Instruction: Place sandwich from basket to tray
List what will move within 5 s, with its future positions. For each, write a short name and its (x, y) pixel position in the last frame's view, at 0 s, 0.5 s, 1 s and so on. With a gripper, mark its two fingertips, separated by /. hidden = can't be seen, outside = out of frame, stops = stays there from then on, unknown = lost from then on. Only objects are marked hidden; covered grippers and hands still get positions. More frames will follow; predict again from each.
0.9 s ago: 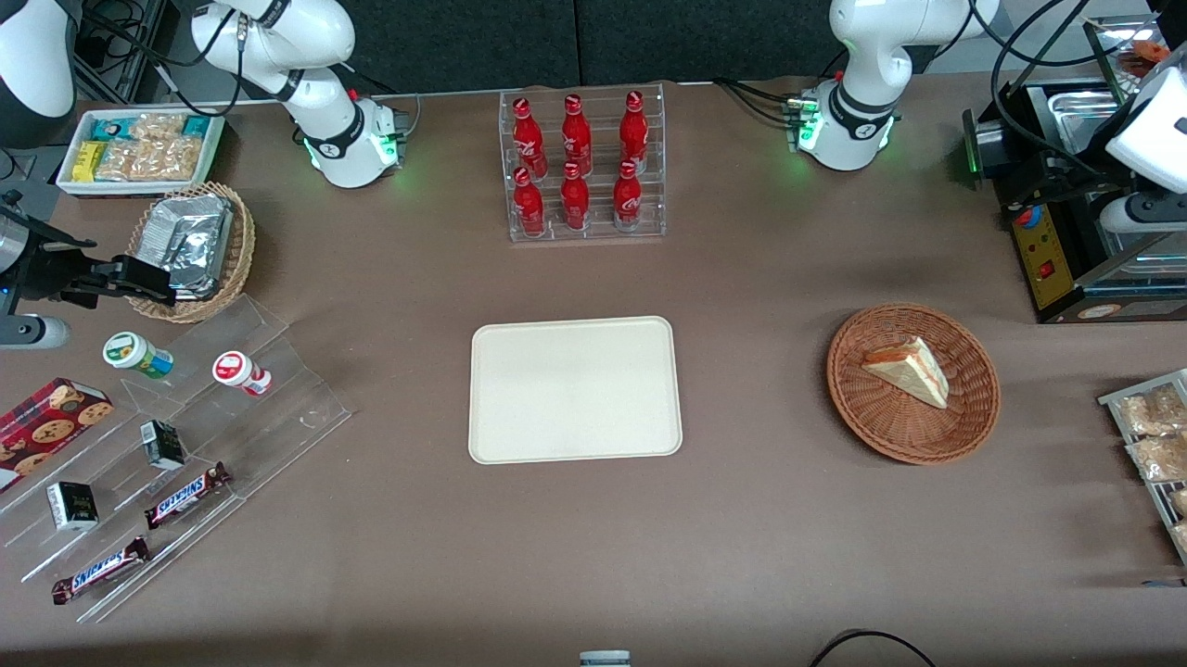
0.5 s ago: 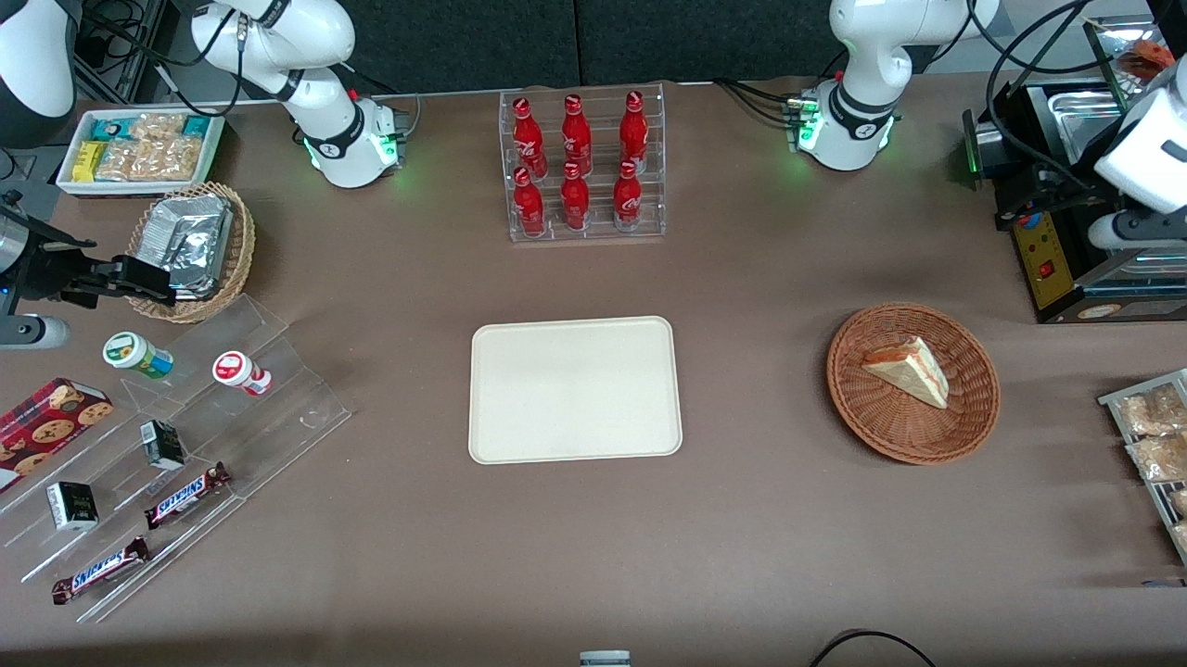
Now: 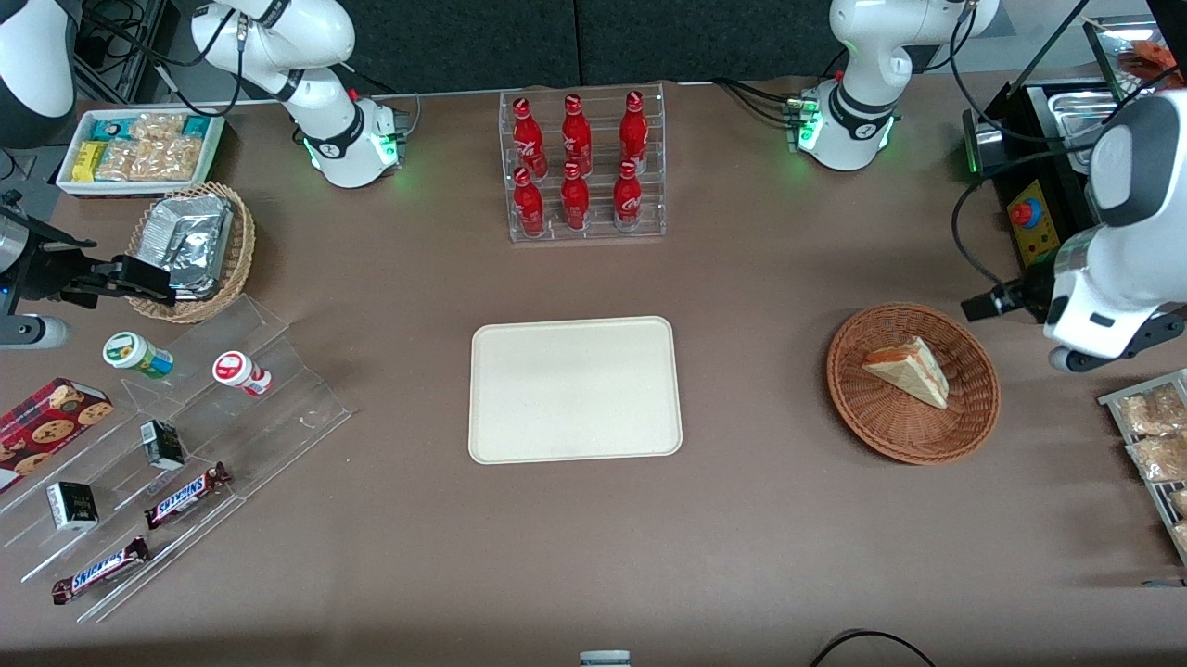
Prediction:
triangular sandwich: (909, 371) (909, 371) (909, 371) (909, 371) (910, 371) (854, 354) (717, 333) (652, 348) (614, 373) (593, 387) (593, 387)
gripper: (968, 308)/(1029, 283) (944, 361)/(978, 319) (918, 388)/(945, 347) (898, 397)/(923, 357) (912, 389)/(924, 369) (869, 364)/(877, 353) (712, 327)/(723, 321) (624, 355)/(634, 353) (599, 376)/(608, 377) (589, 385)/(604, 386) (604, 376)/(657, 374)

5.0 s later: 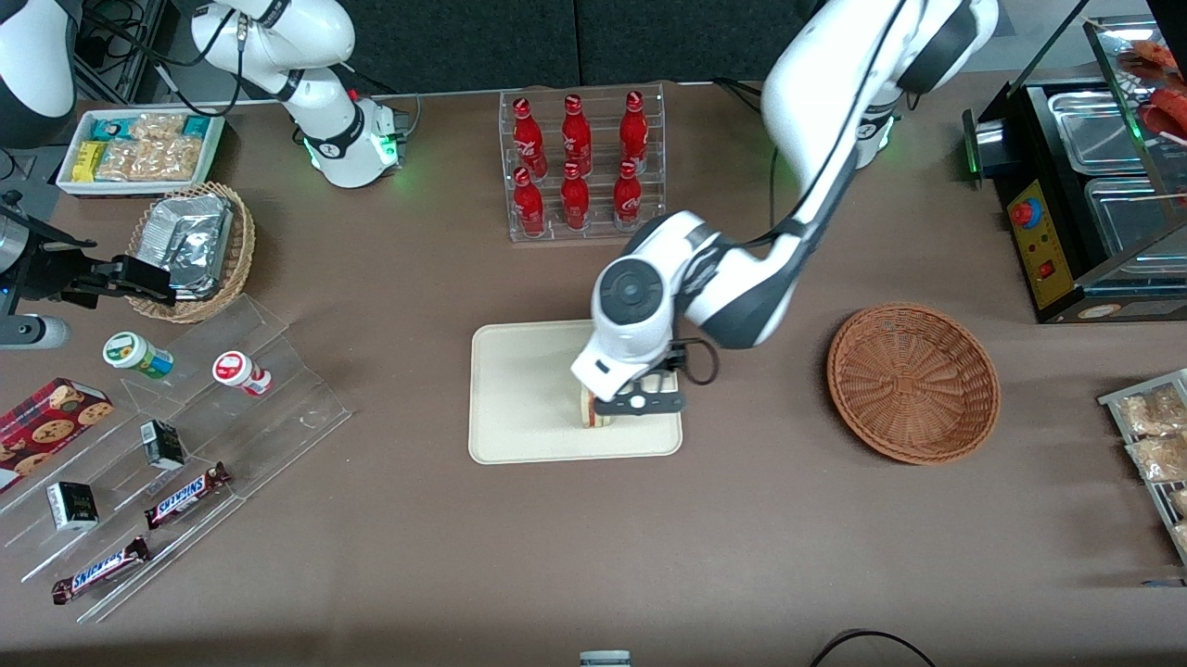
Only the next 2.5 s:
gripper: (611, 375)/(665, 372) (730, 354)/(791, 353) (859, 319)/(922, 323) (949, 270)/(1017, 272) (987, 231)/(1067, 234) (1017, 242)/(1100, 243)

